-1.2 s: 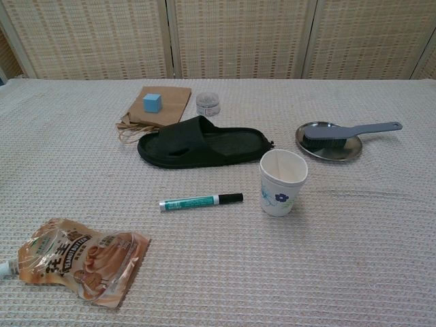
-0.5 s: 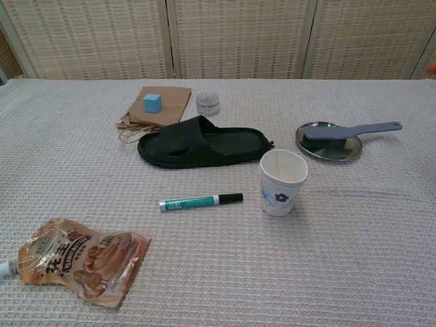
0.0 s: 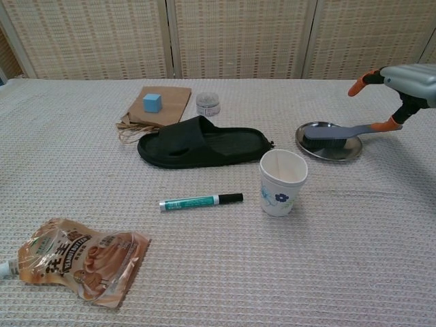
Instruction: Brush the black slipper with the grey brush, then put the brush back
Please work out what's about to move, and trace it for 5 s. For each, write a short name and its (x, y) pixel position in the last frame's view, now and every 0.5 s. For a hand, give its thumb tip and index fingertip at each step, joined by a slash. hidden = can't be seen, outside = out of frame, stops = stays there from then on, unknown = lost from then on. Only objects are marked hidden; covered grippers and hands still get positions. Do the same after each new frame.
grey brush: (343, 134) (343, 134) (343, 134) (344, 134) (344, 134) (345, 136) (345, 136) (353, 116) (349, 102) (330, 106) (306, 116)
left robot hand: outside outside outside outside outside outside outside (0, 133)/(42, 84) (67, 147)/(108, 105) (125, 160)/(162, 126) (142, 166)/(174, 137)
right robot hand: (371, 126)/(349, 95) (345, 135)/(331, 112) (338, 139)/(329, 122) (336, 139)/(329, 125) (333, 141)/(327, 127) (331, 142)/(328, 127) (331, 141)/(330, 125) (336, 123)/(333, 106) (330, 108)/(326, 92) (311, 112)/(306, 96) (291, 124)/(285, 109)

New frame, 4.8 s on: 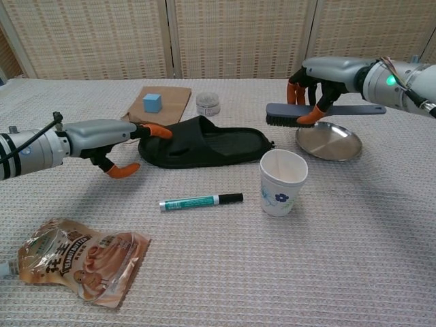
grey brush: (315, 113) (289, 123) (268, 131) (255, 134) (272, 131) (257, 135) (273, 136) (266, 127) (321, 94) (366, 113) (352, 135)
black slipper: (204, 144) (209, 144) (210, 145) (213, 146) stops
left robot hand: (140, 165)/(172, 135) (146, 170)/(178, 140) (149, 175)/(182, 146) (152, 177)/(185, 147) (152, 177)/(185, 147) (153, 177)/(186, 148) (153, 177)/(186, 147) (152, 175)/(185, 145) (137, 162)/(175, 127) (48, 159)/(88, 116) (32, 159)/(72, 117)
right robot hand: (297, 121)/(292, 105) (278, 132)/(271, 116) (260, 141)/(253, 125) (245, 145)/(238, 128) (263, 141)/(256, 126) (245, 148)/(237, 131) (259, 147)/(250, 127) (250, 139)/(240, 118) (308, 108)/(297, 88) (353, 125)/(344, 106) (343, 146)/(333, 126)

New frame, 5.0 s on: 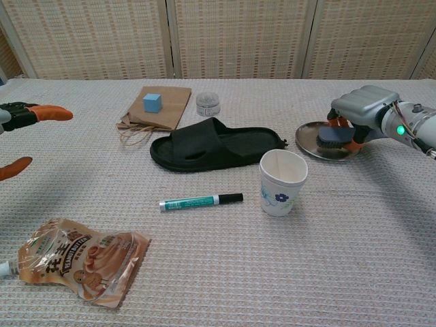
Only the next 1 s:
right robot hand: (343, 146)/(334, 127) (343, 140)/(314, 104) (393, 125)/(358, 64)

